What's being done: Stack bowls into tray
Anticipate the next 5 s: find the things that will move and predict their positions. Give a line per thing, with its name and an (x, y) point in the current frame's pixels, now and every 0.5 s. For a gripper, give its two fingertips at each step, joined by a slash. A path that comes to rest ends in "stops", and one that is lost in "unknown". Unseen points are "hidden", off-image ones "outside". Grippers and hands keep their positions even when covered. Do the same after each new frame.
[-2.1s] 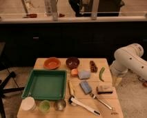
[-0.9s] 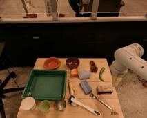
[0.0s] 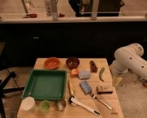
robot's right gripper: (114, 85)/(109, 69) (111, 82)/(99, 68) (109, 78)/(94, 68) (108, 76)/(92, 67) (100, 69)/(85, 64) (93, 66)/(78, 62) (93, 66)/(78, 62) (93, 67)/(79, 62) (90, 67)/(77, 63) (88, 67)/(76, 63) (87, 66)/(75, 62)

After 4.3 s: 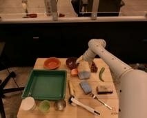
dark maroon bowl: (73, 63) (73, 63) (73, 63) (73, 63) (73, 63) (73, 63) (72, 63) (72, 64) (69, 62) (67, 59) (62, 58)
robot's right gripper: (89, 67)/(76, 63) (87, 67)/(75, 63) (86, 67)/(74, 63) (86, 67)/(74, 64) (86, 67)/(74, 64) (84, 66)/(72, 64) (82, 66)/(72, 64) (78, 65)/(76, 64) (76, 63)/(75, 63) (74, 61)/(73, 61) (68, 59)/(67, 59)

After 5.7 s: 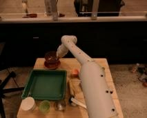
dark maroon bowl: (52, 57) (51, 57) (51, 57) (52, 57) (52, 58) (52, 58) (52, 58) (53, 60) (53, 62) stops
robot's right gripper: (58, 58)/(57, 58) (57, 58)/(56, 58) (58, 58)/(57, 58) (58, 58)/(57, 58) (59, 58)/(57, 58) (58, 58)/(58, 58) (61, 58)/(54, 58) (64, 58)/(52, 58) (64, 58)/(52, 58) stops

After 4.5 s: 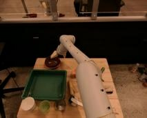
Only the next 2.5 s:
robot's right gripper: (63, 57)/(52, 58) (63, 58)/(51, 59) (63, 60)/(51, 61) (62, 62)/(50, 63) (63, 62)/(51, 64) (64, 63)/(52, 63)

